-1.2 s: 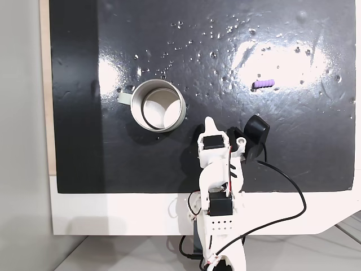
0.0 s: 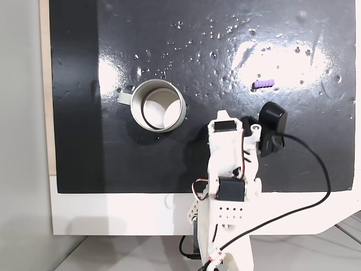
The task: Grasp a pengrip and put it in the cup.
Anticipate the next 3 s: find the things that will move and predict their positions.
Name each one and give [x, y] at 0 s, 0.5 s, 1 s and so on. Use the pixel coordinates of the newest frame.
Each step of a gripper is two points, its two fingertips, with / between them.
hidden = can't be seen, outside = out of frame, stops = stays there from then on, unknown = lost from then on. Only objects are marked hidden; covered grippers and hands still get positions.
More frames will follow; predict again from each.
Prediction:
gripper: [227, 111]/[227, 111] [246, 100]/[246, 100] [274, 88]/[275, 76] [268, 91]/[268, 78] [267, 92]/[267, 92] [221, 89]/[221, 89] [150, 107]/[149, 107]

